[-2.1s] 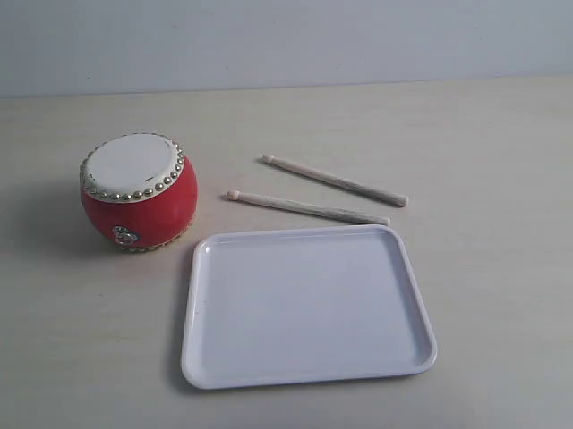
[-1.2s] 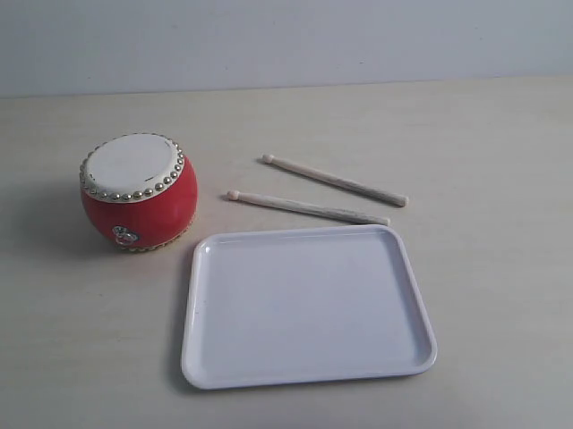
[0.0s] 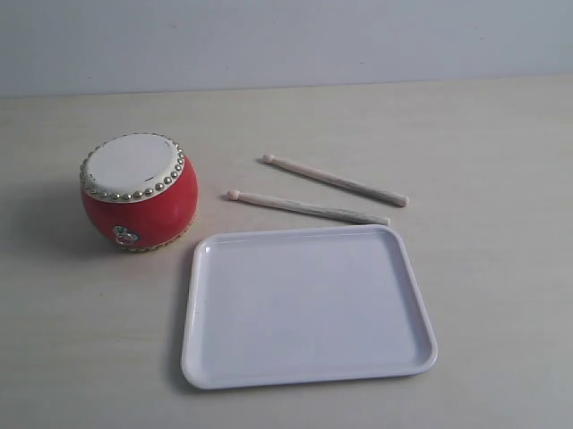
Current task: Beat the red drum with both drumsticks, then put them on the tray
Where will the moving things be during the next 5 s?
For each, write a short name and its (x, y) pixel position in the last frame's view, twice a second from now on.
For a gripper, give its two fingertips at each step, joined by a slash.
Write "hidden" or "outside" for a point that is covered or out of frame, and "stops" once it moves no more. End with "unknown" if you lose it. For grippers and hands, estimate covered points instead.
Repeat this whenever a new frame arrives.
right gripper: outside outside (567, 189)/(571, 183) (464, 161)/(469, 156) (434, 168)/(440, 163) (404, 175)/(411, 170) (374, 182)/(381, 177) (380, 192)/(387, 185) (384, 204)/(393, 194) stops

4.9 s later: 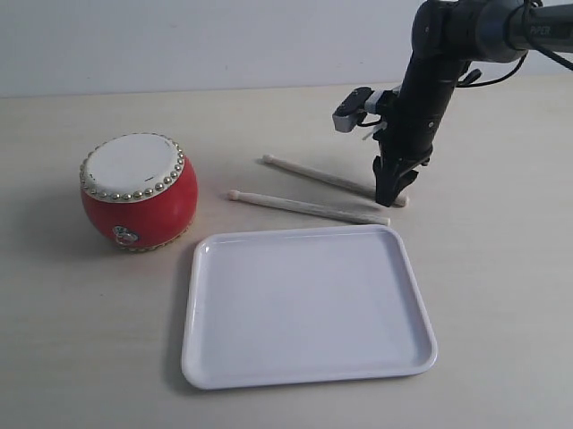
wooden drumstick: (335, 181) (337, 179) (334, 170) (325, 151) (317, 132) (309, 146) (297, 112) (297, 132) (235, 132) (195, 137) (186, 124)
left gripper: outside outside outside outside outside outside (169, 192)/(165, 199) (210, 109)/(197, 164) (210, 114)/(197, 167) (209, 135)/(196, 174) (203, 152)/(193, 170)
right gripper: (383, 204)/(392, 194) (381, 202)/(388, 195) (376, 199)/(381, 193) (365, 196)/(371, 189) (355, 192)/(362, 185) (344, 223)/(351, 215) (321, 190)/(331, 187) (307, 199)/(320, 206) (229, 204)/(243, 212) (184, 215)/(198, 221) (170, 201)/(184, 207)

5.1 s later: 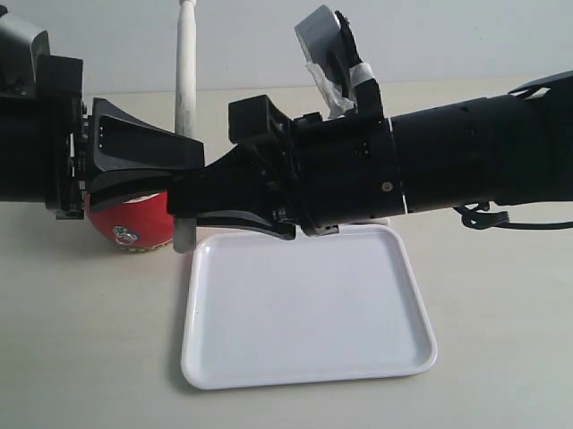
wooden drumstick: (185, 122) (186, 122) (30, 131) hidden hidden hidden hidden hidden hidden (5, 168) (17, 177)
wooden drumstick: (309, 208) hidden (309, 208) (309, 208) (309, 208) (309, 208) (309, 208) (312, 198) (311, 150) (267, 110) (215, 218)
left gripper: (202, 155)/(192, 170) (201, 159)/(190, 173) (42, 175)/(37, 181) outside outside outside outside outside outside outside outside
right gripper: (168, 199)/(183, 206) (148, 205)/(194, 229) (289, 163)/(327, 176) (323, 179)/(345, 178) (339, 197)/(352, 187) (336, 214)/(347, 202) (339, 223)/(348, 211) (334, 217)/(343, 208) (320, 172)/(338, 169) (283, 145)/(298, 138) (228, 248)/(246, 239)

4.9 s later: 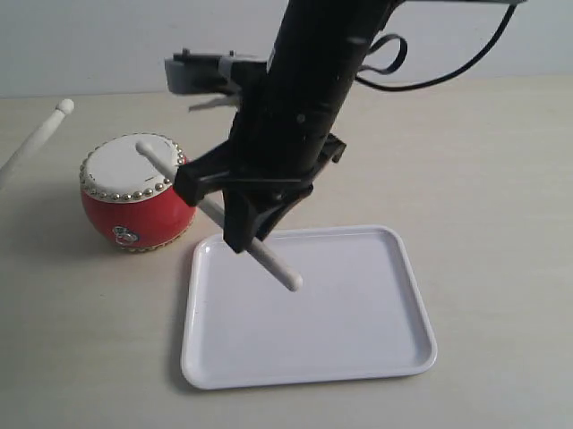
wooden drumstick: (11, 167) (41, 218) (44, 226) (47, 233) (45, 229) (22, 179) (49, 253) (24, 183) (22, 217) (38, 254) (64, 294)
wooden drumstick: (219, 216) (197, 223) (194, 218) (192, 214) (188, 219) (181, 259) (165, 181) (186, 278) (155, 276) (140, 246) (135, 197)
left gripper: outside (18, 273)/(11, 267) (21, 280)/(13, 274) (25, 287)/(15, 280) (25, 286)/(14, 279) (10, 252)/(1, 247) (44, 303)/(27, 298) (19, 264)/(2, 259) (23, 284)/(5, 278) (42, 310)/(23, 306) (71, 342)/(50, 340)
right gripper: (234, 247)/(252, 238) (206, 253)/(226, 245) (202, 251)/(221, 244) (198, 250)/(217, 243) (192, 257)/(211, 250) (182, 297)/(201, 291) (167, 238)/(190, 233) (185, 324)/(205, 318) (148, 317)/(168, 315) (132, 291)/(153, 290) (132, 253)/(154, 250)

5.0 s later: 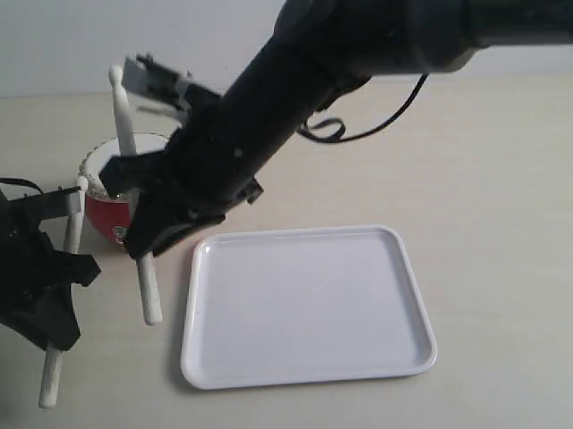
wooden drumstick: (64, 294) (17, 229) (2, 223) (1, 264) hidden hidden hidden hidden (43, 213) (54, 224) (65, 212)
wooden drumstick: (135, 197) (161, 267) (226, 170) (326, 185) (306, 249) (279, 245) (276, 257) (272, 256) (270, 253) stops
left gripper: (71, 342)/(50, 340) (33, 290)/(12, 287) (20, 250)/(2, 250) outside outside outside outside outside (90, 253)/(85, 248) (110, 277)/(104, 270) (124, 263)/(118, 256)
right gripper: (132, 253)/(154, 250) (152, 307)/(172, 307) (236, 223)/(253, 214) (377, 231)/(381, 217) (362, 291)/(359, 270) (328, 294)/(327, 271) (322, 304)/(327, 279) (287, 328)/(311, 298) (196, 384)/(235, 349) (127, 334)/(166, 294) (110, 332)/(149, 289)

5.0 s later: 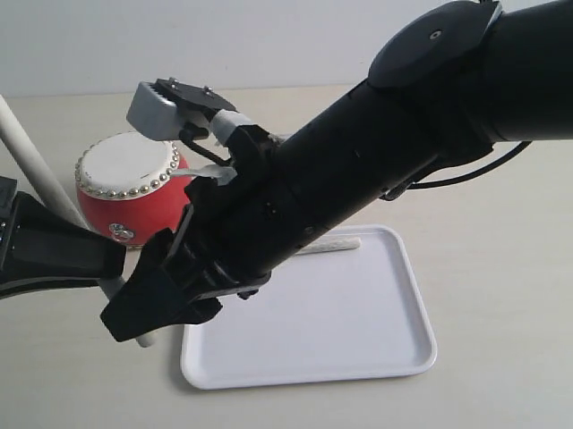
wooden drumstick: (65, 212) (71, 198) (77, 191) (184, 204) (290, 217) (286, 307) (280, 297) (282, 299) (284, 301) (284, 312) (284, 313)
left gripper: (124, 263)/(118, 256) (131, 243)/(124, 238) (132, 239)/(125, 235) (112, 236)/(107, 231) (93, 233)/(90, 227) (86, 228)/(83, 223) (87, 243)/(84, 238) (88, 246)/(85, 241) (88, 249)/(86, 243) (85, 245)/(82, 241) (57, 223)/(56, 217)
right gripper: (110, 332)/(149, 289) (102, 310)/(137, 275) (108, 304)/(135, 283) (264, 297)/(257, 279) (419, 290)/(378, 275) (441, 349)/(397, 316) (386, 351)/(375, 321) (383, 353)/(374, 323) (380, 355)/(373, 326) (375, 343)/(371, 307) (357, 265)/(364, 246)

